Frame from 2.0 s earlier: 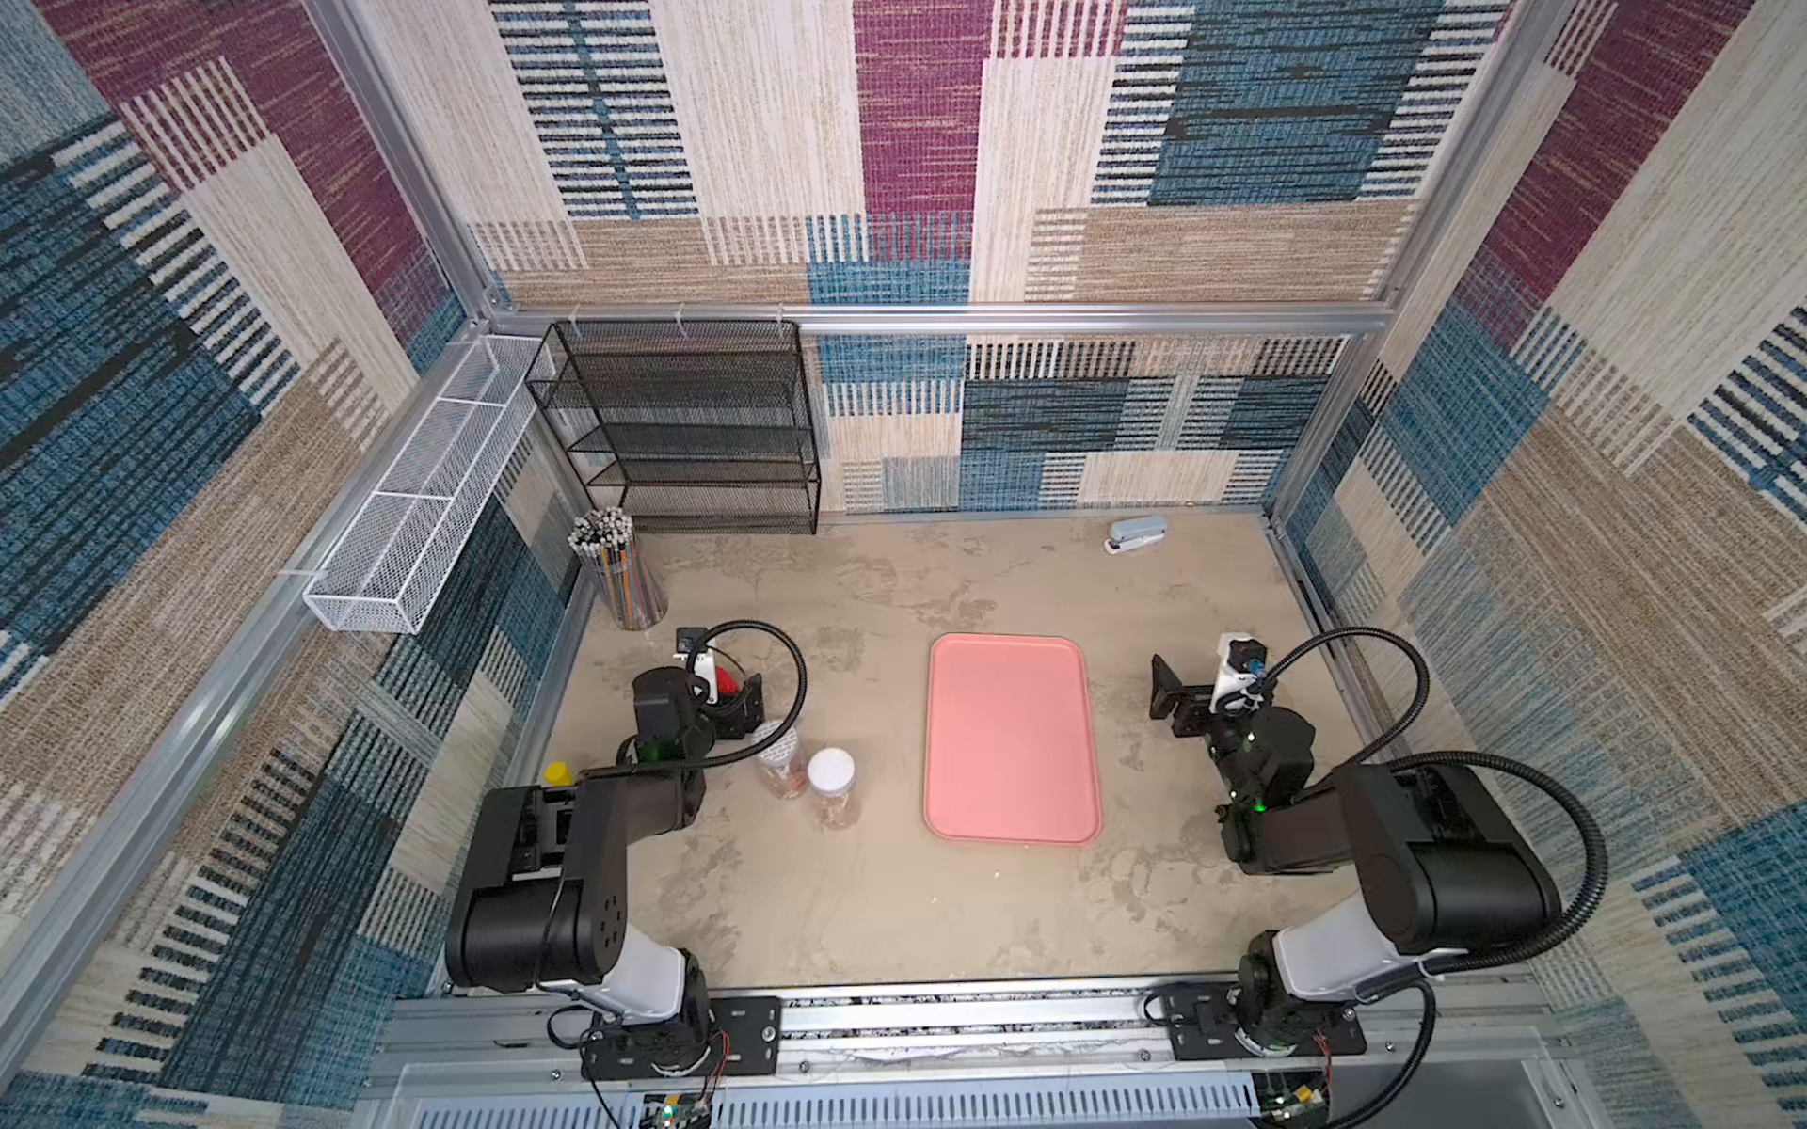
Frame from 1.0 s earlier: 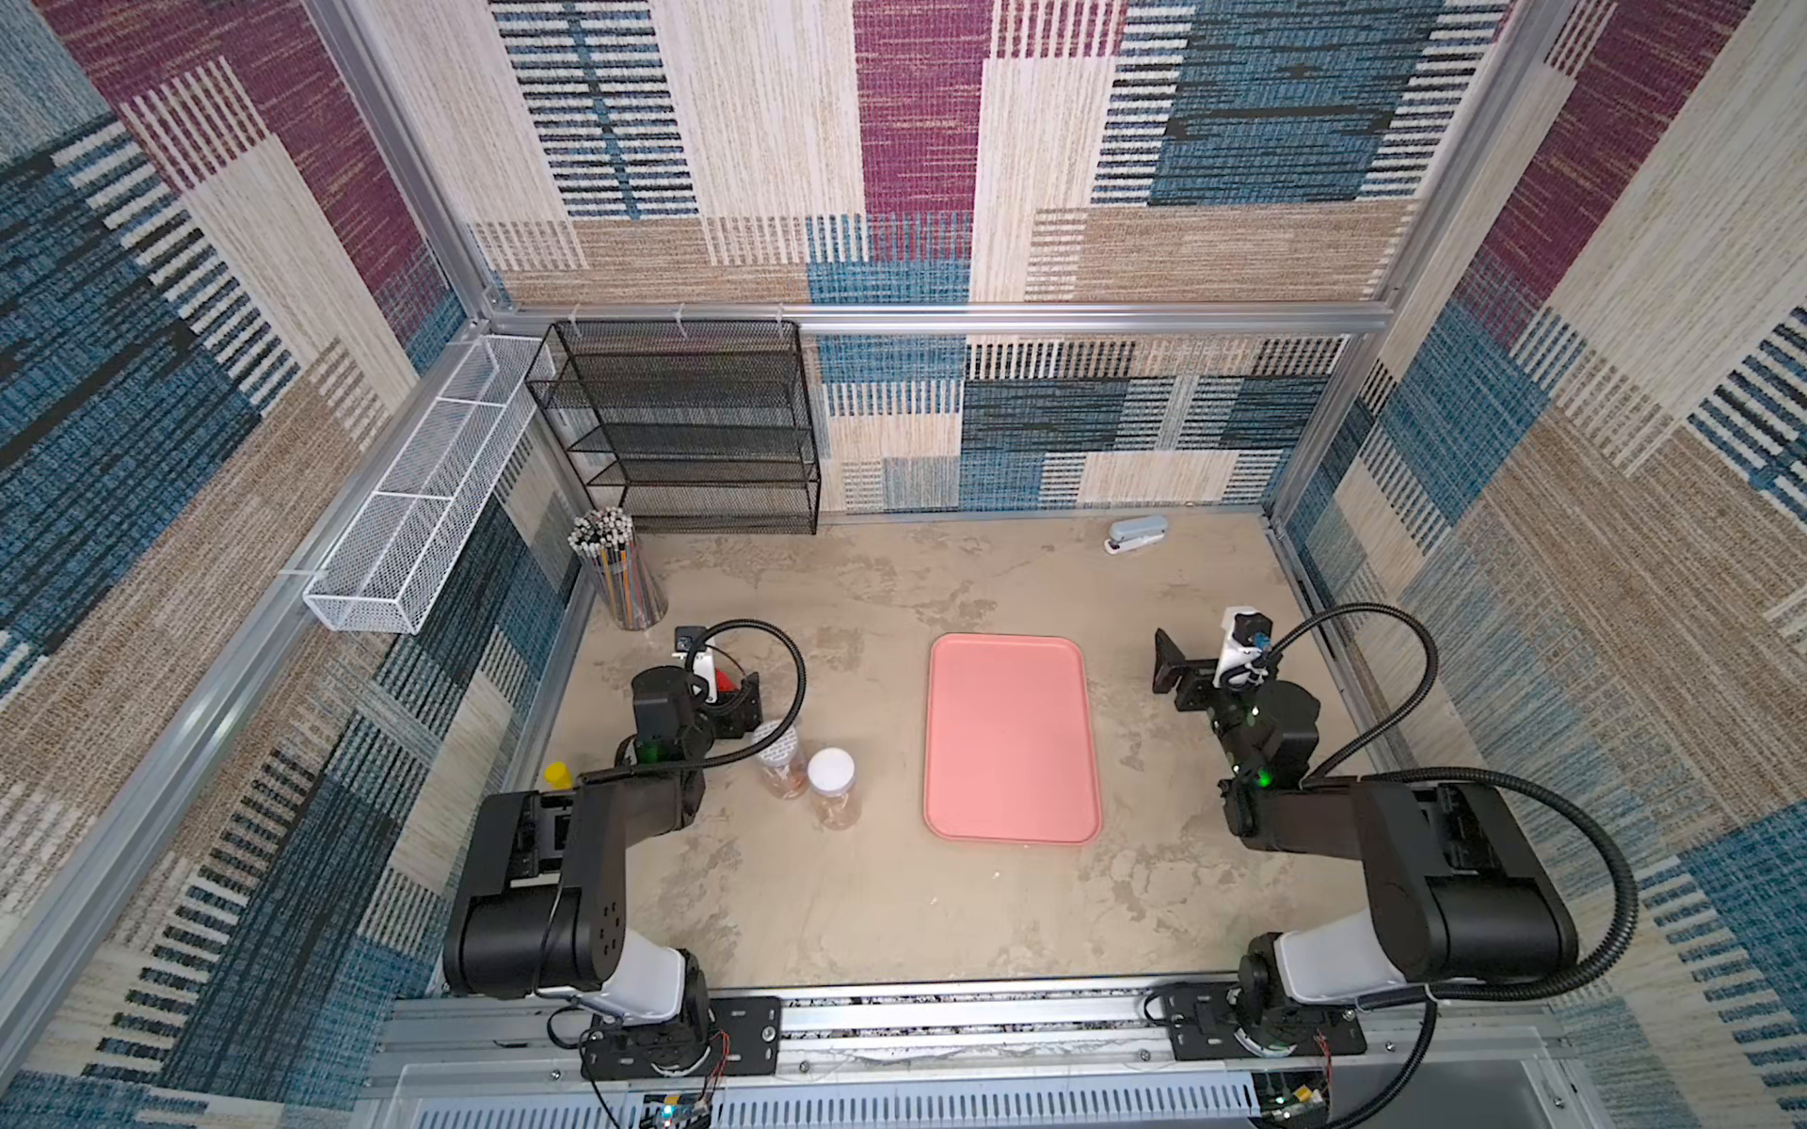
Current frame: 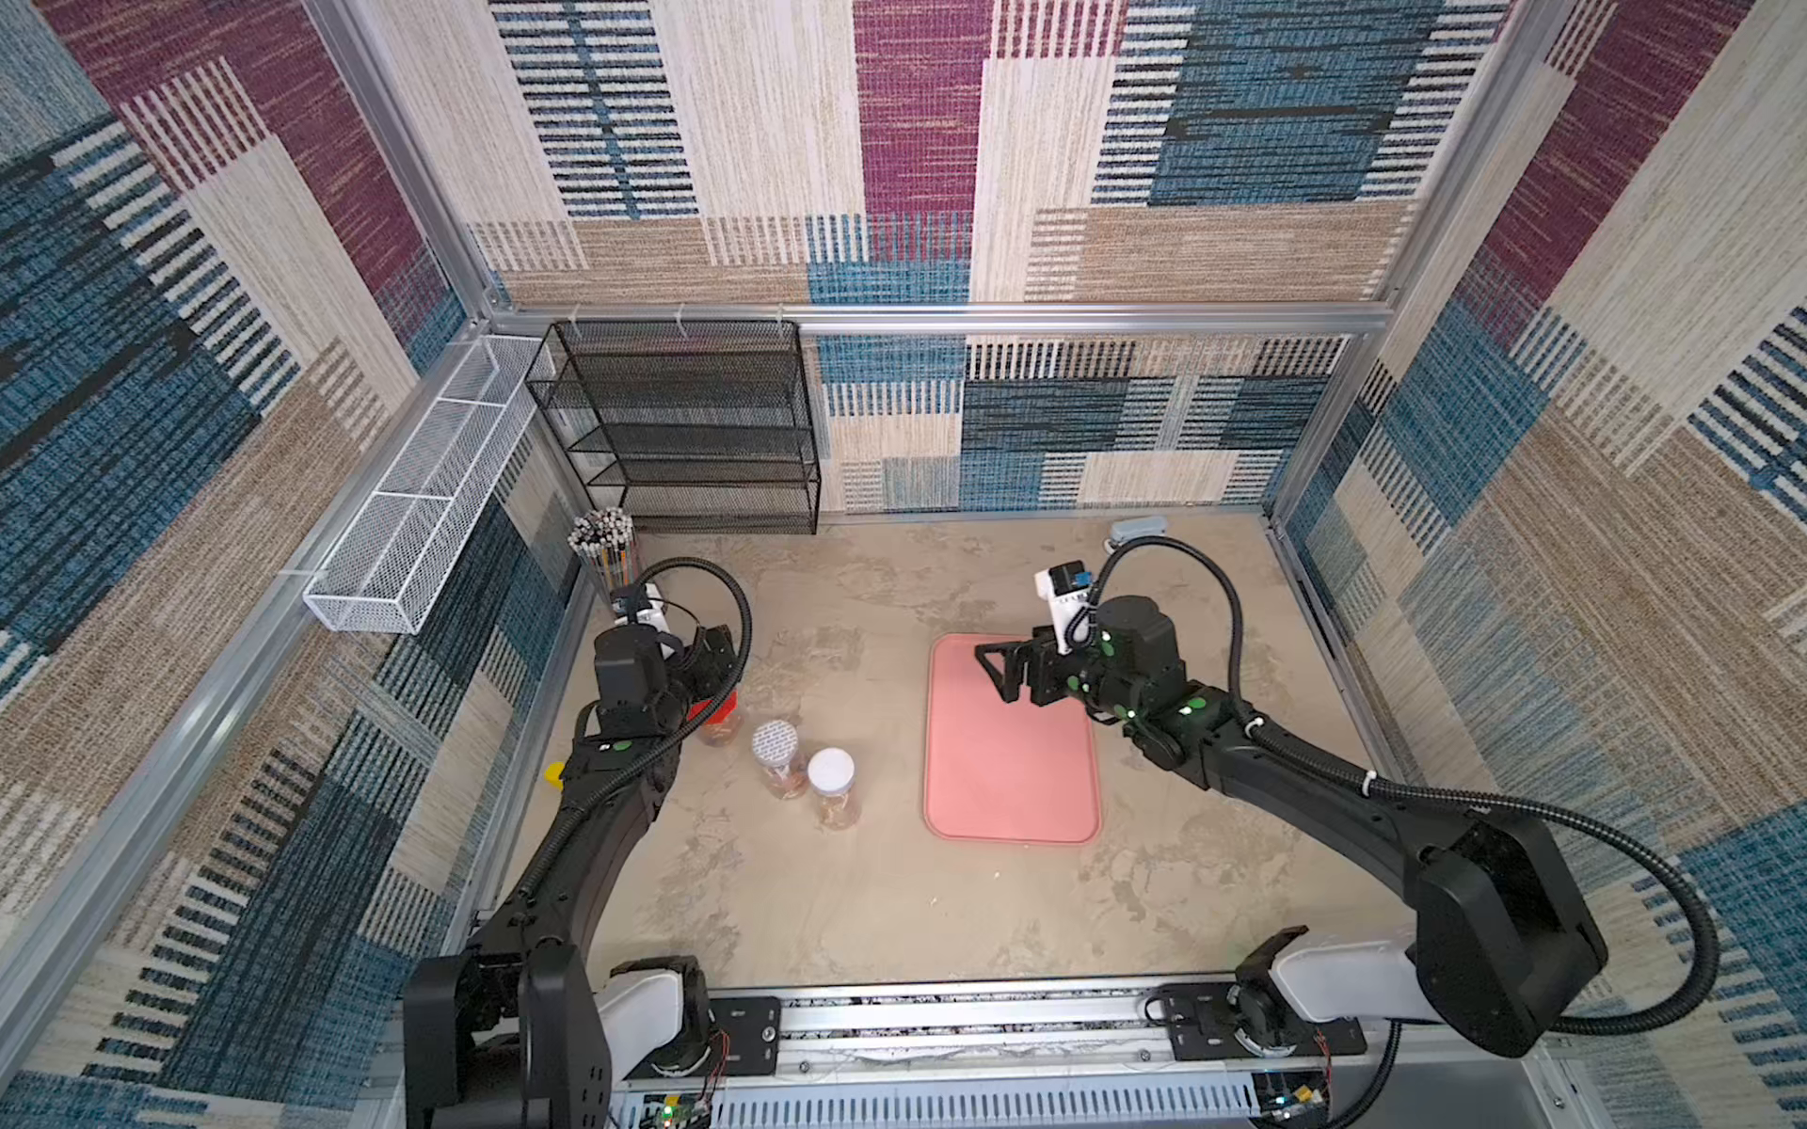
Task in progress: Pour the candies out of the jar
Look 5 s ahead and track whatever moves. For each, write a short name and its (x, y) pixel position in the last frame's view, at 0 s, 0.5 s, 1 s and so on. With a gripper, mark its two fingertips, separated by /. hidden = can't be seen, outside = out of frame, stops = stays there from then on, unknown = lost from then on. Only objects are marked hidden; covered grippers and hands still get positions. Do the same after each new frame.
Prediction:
clear candy jar with white lid: (833, 787) (833, 787) (842, 777) (865, 750) (901, 705) (977, 614) (999, 622) stops
robot's left gripper: (666, 652)/(728, 632) (676, 677)/(735, 650) (669, 676)/(730, 647) (674, 677)/(733, 649) (721, 623)/(775, 604) (868, 583)/(915, 604) (966, 630)/(998, 669) (980, 630)/(1008, 673) stops
robot's right gripper: (979, 649)/(1036, 633) (836, 745)/(885, 698) (806, 787)/(848, 736) (815, 782)/(842, 751) (893, 693)/(921, 672) (987, 590)/(1010, 578) (1001, 618)/(1016, 608) stops

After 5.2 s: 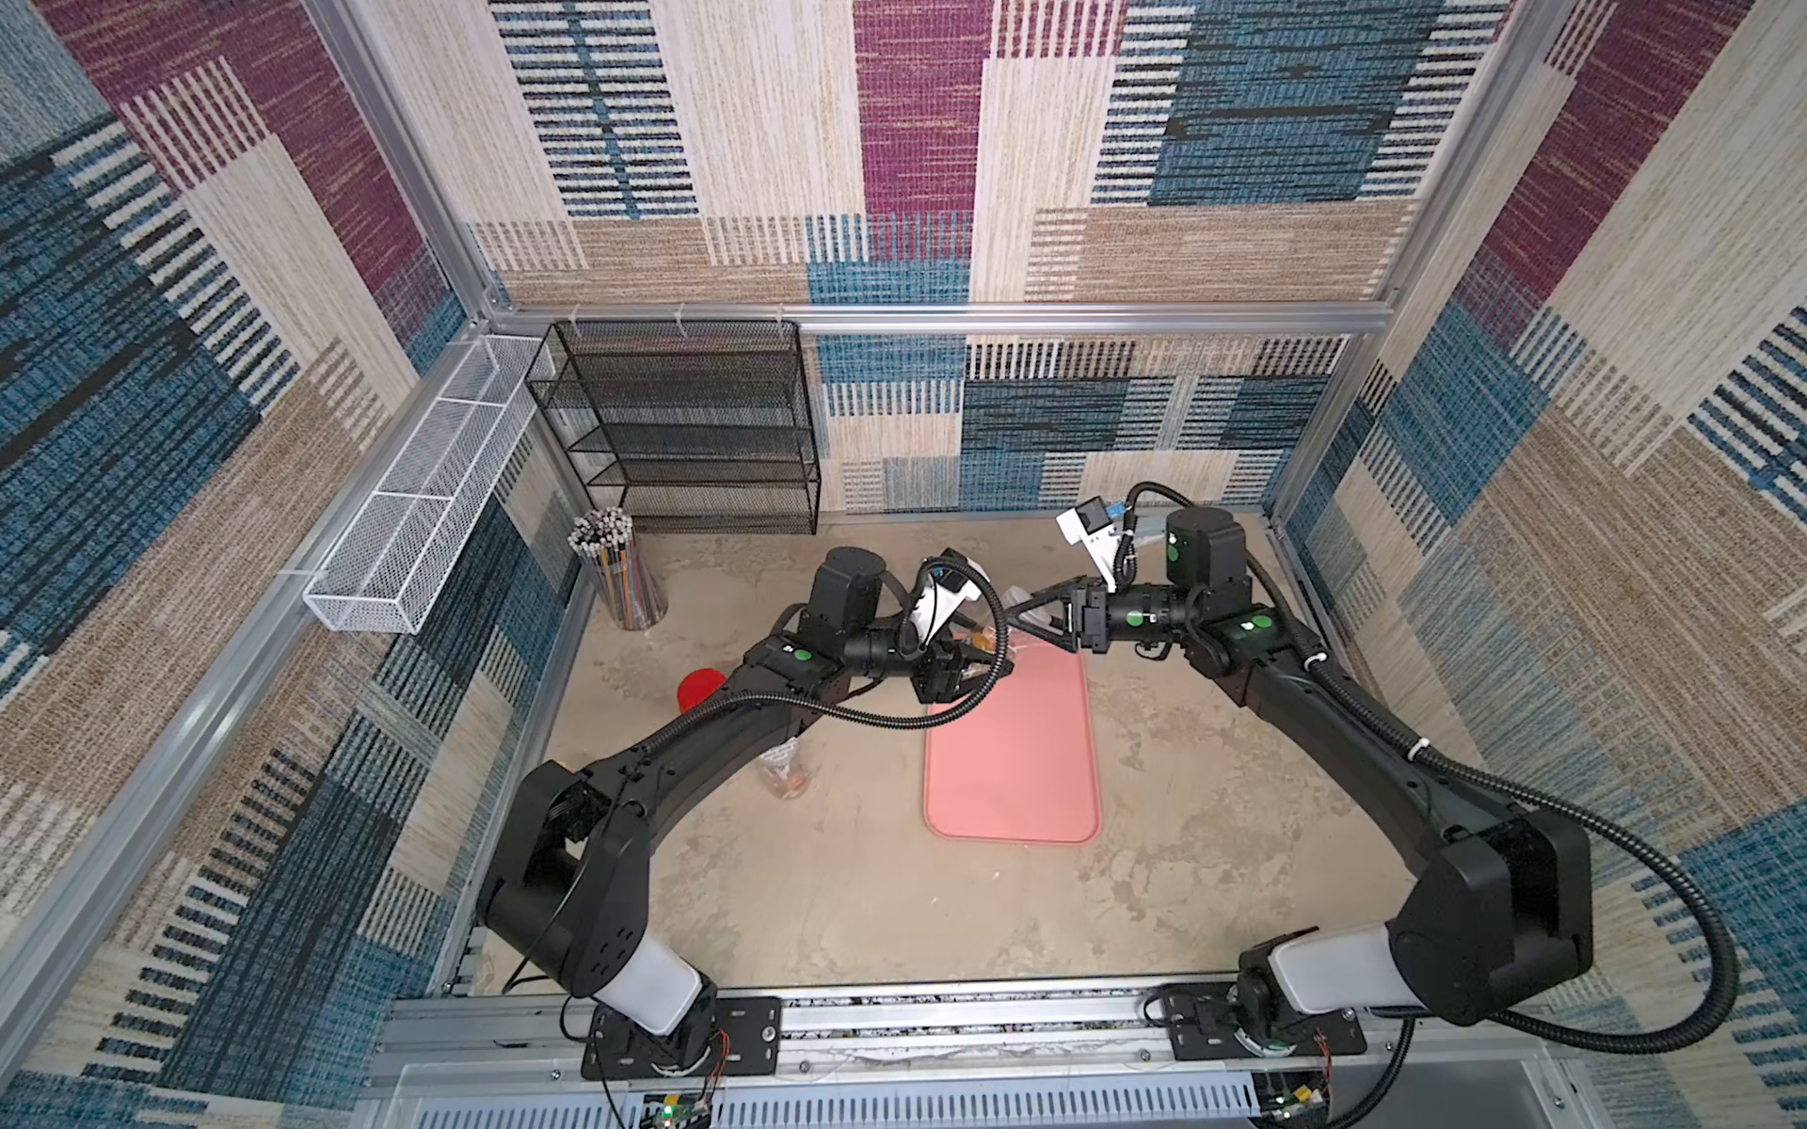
robot's left gripper: (992, 638)/(1008, 665) (982, 631)/(1002, 657) (969, 626)/(993, 650) (967, 624)/(994, 649) (965, 623)/(993, 648) (966, 621)/(994, 645) (987, 599)/(1007, 627) (999, 615)/(1013, 644) (972, 605)/(998, 630) stops
robot's right gripper: (1005, 617)/(1016, 608) (1001, 616)/(1017, 604) (1009, 567)/(1038, 568) (986, 569)/(1018, 576) (981, 576)/(1007, 583) (985, 577)/(1003, 582) (1000, 565)/(1011, 554) (1006, 583)/(1017, 561) (996, 544)/(1027, 532) (975, 556)/(1009, 553) (978, 564)/(998, 563)

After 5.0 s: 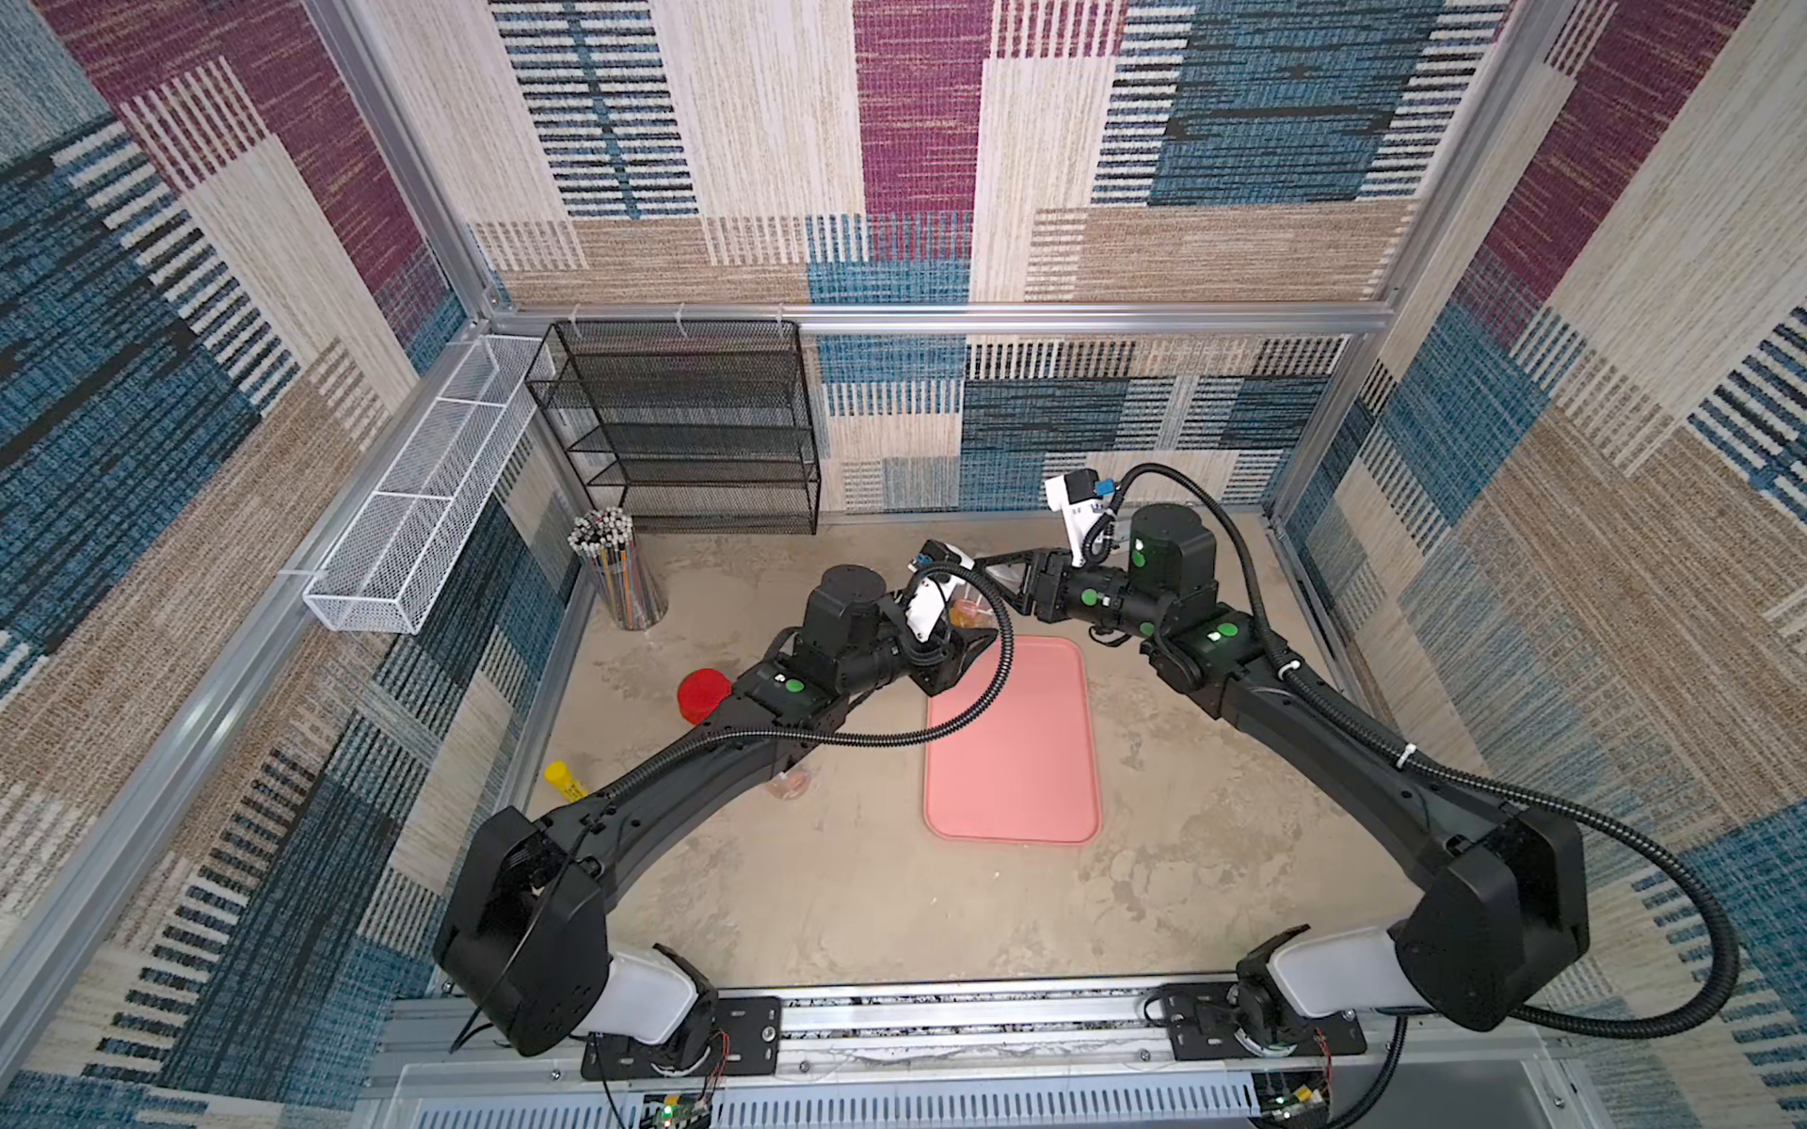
robot's right gripper: (978, 564)/(998, 563) (987, 575)/(1000, 560) (996, 596)/(1005, 572) (1006, 557)/(1030, 528) (971, 555)/(1006, 542) (964, 558)/(997, 552) (965, 564)/(990, 560) (978, 575)/(992, 558) (987, 592)/(996, 564) (981, 590)/(992, 561) (984, 570)/(1007, 533)

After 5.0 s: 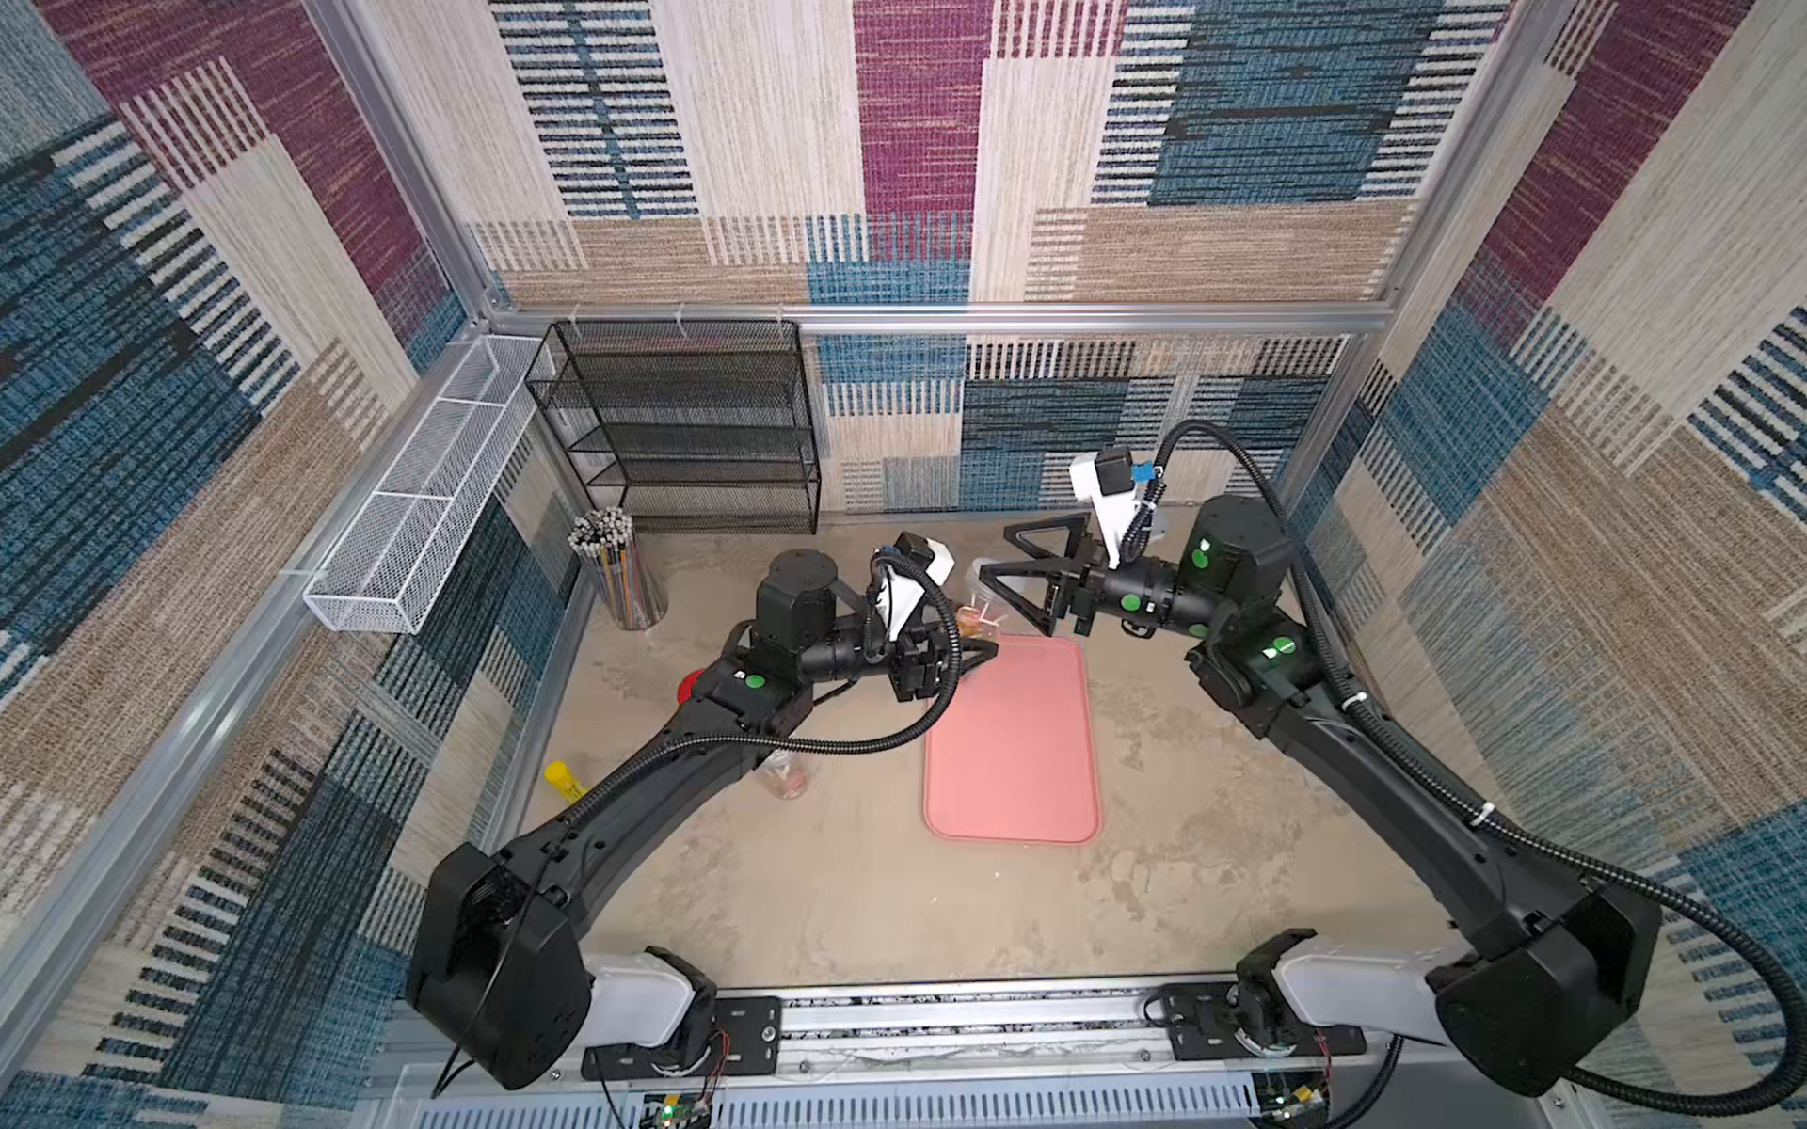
robot's right gripper: (984, 570)/(1007, 533) (980, 547)/(1016, 536) (963, 557)/(995, 550) (960, 559)/(992, 552) (964, 564)/(989, 559) (981, 575)/(995, 554) (990, 598)/(996, 568) (987, 593)/(994, 563) (986, 597)/(995, 560) (991, 570)/(1014, 525) (968, 539)/(1008, 522)

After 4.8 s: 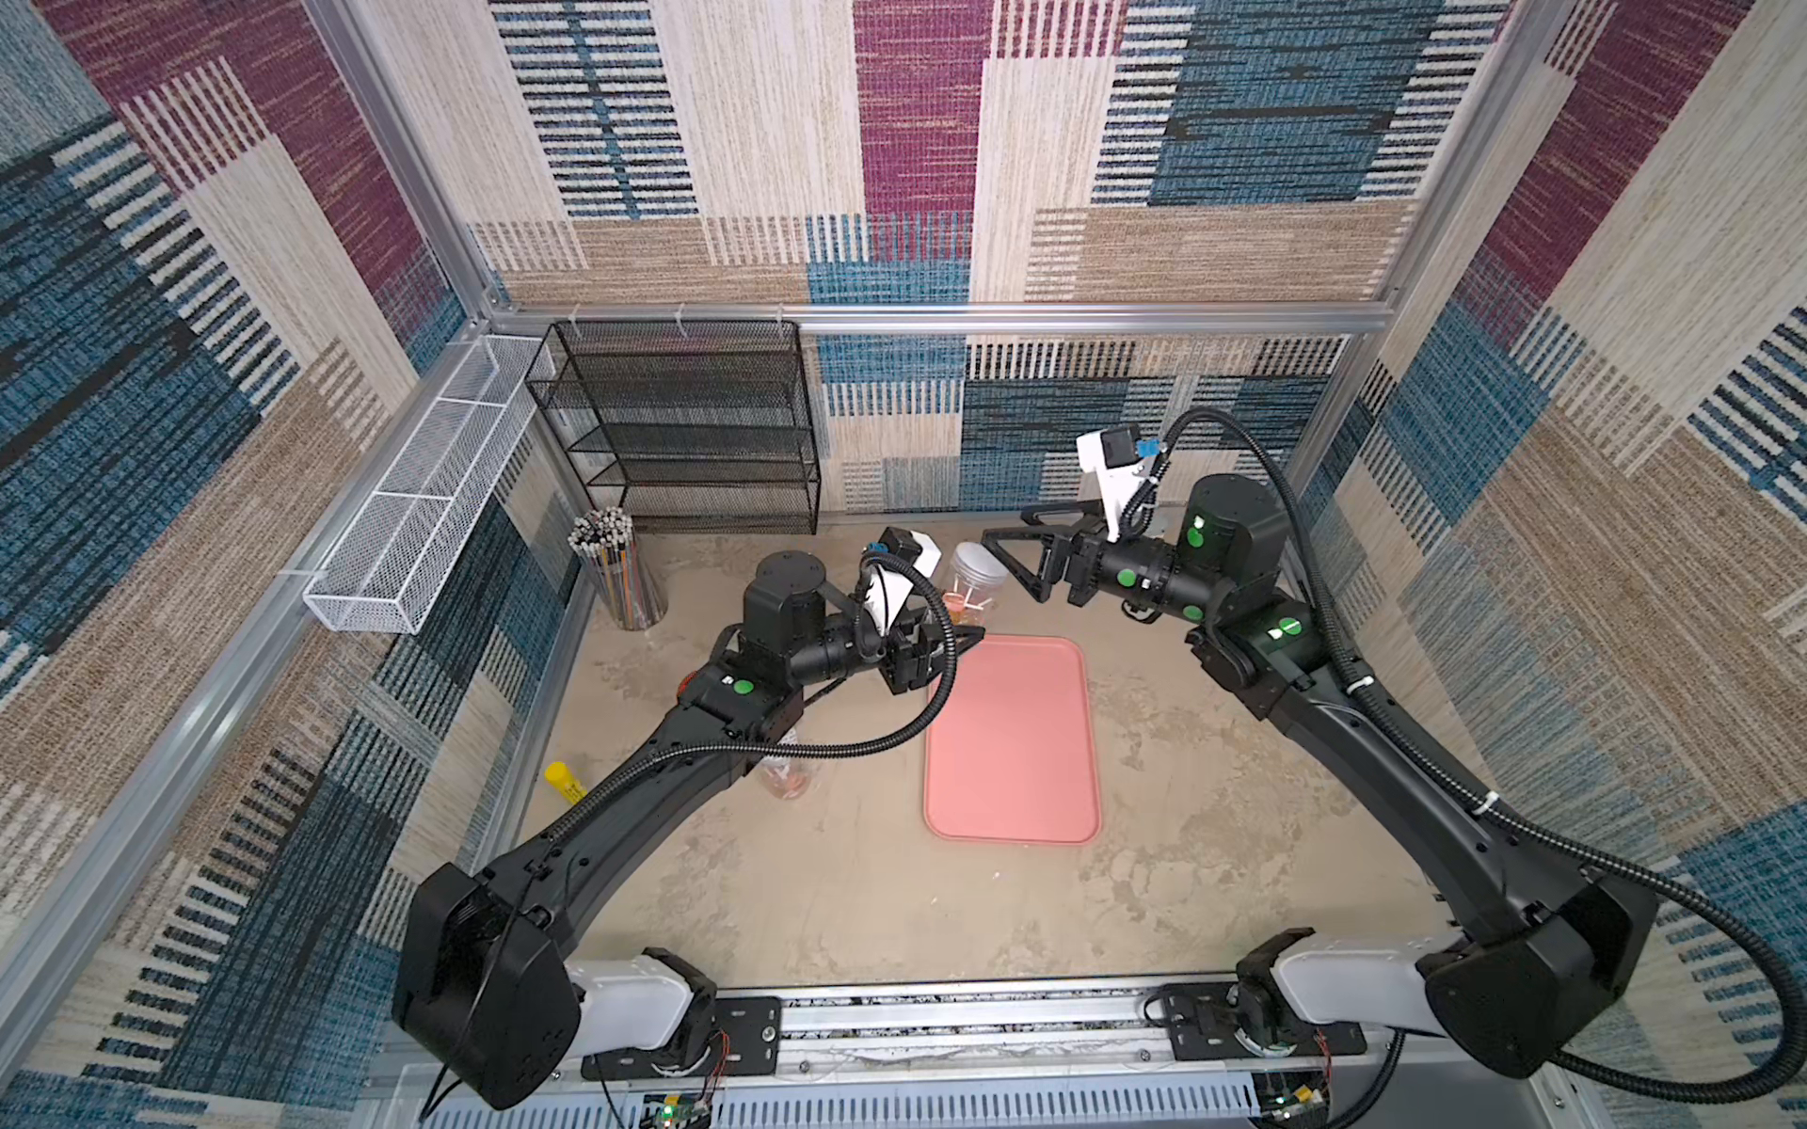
robot's right gripper: (984, 536)/(1022, 514) (954, 542)/(994, 531) (952, 547)/(985, 539) (949, 552)/(983, 545) (955, 556)/(978, 548) (975, 585)/(984, 553) (986, 586)/(994, 554) (987, 584)/(994, 553) (982, 587)/(987, 556) (980, 593)/(989, 547) (982, 516)/(1020, 493)

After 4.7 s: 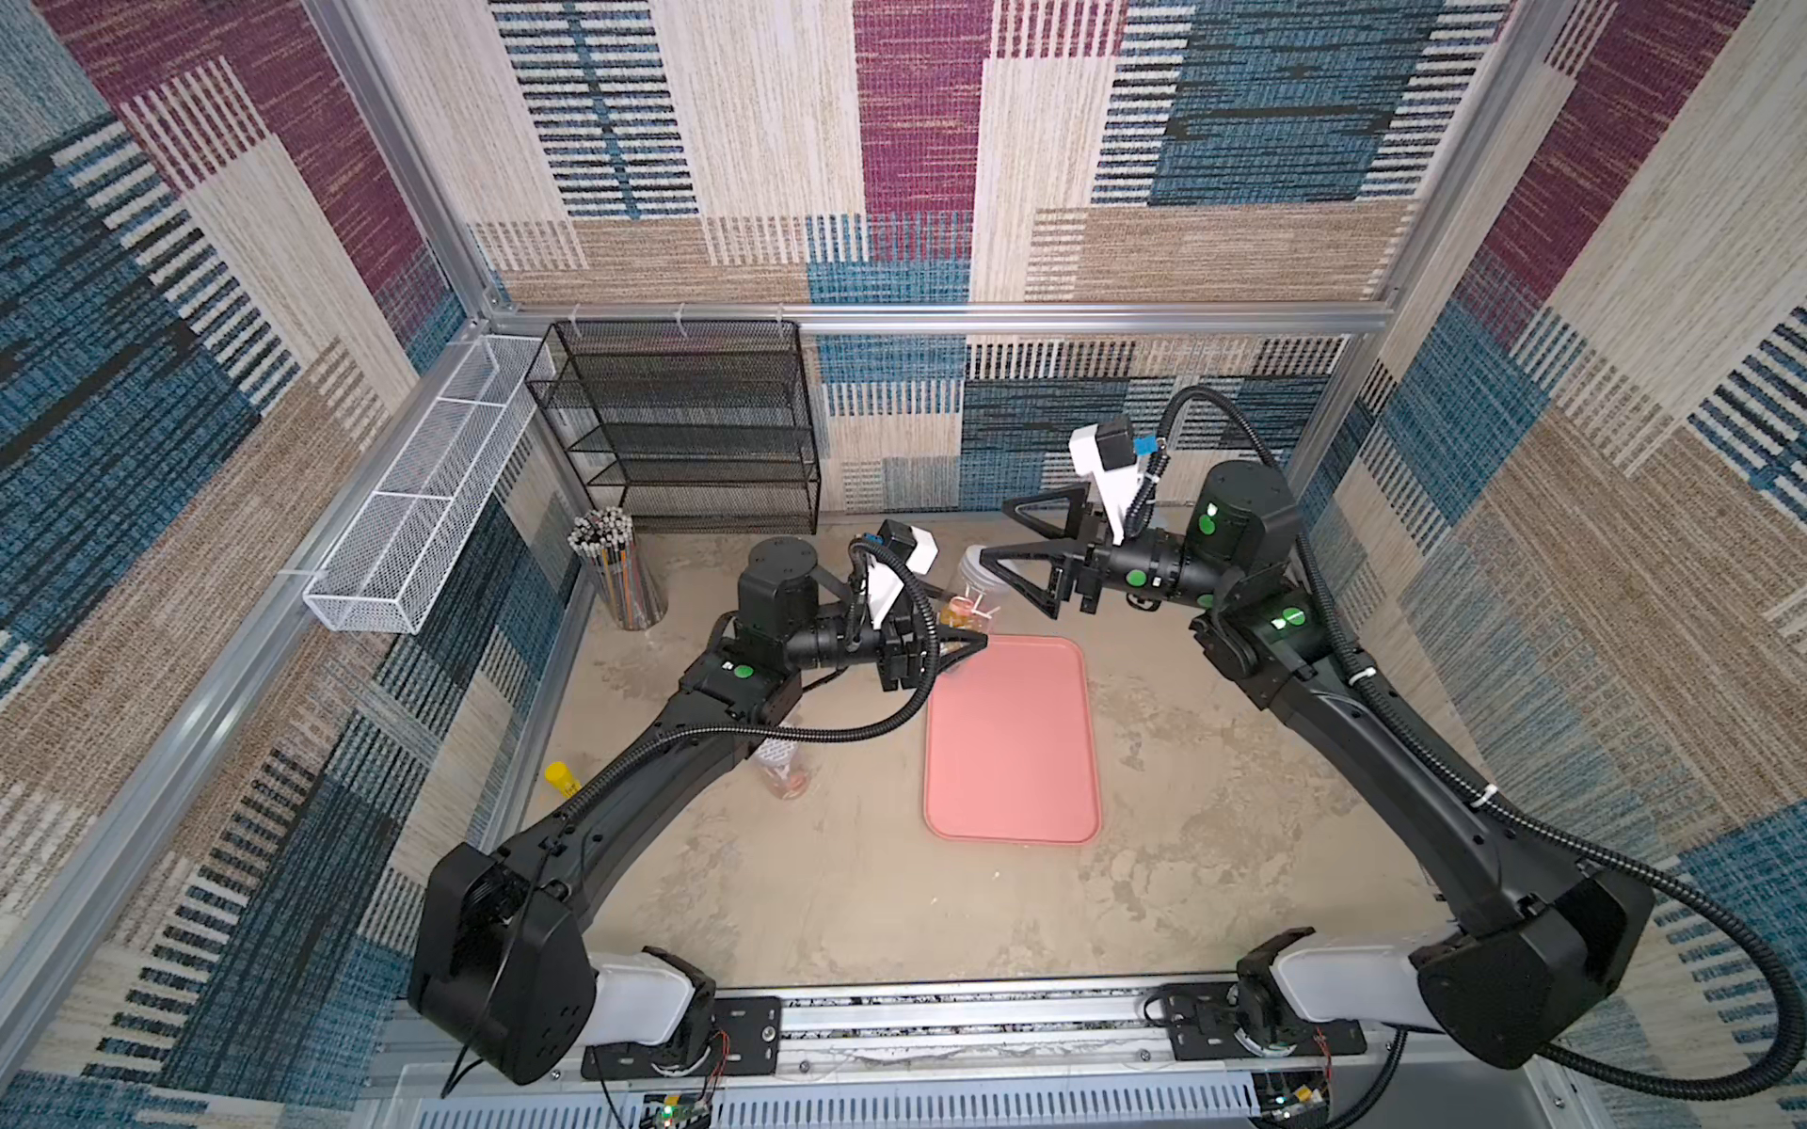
robot's right gripper: (984, 554)/(1006, 508) (960, 528)/(1007, 512) (951, 539)/(996, 534) (950, 545)/(981, 542) (962, 553)/(986, 542) (978, 586)/(987, 557) (973, 580)/(984, 547) (988, 525)/(1024, 491) (966, 535)/(1005, 525) (954, 547)/(987, 543) (961, 549)/(982, 545)

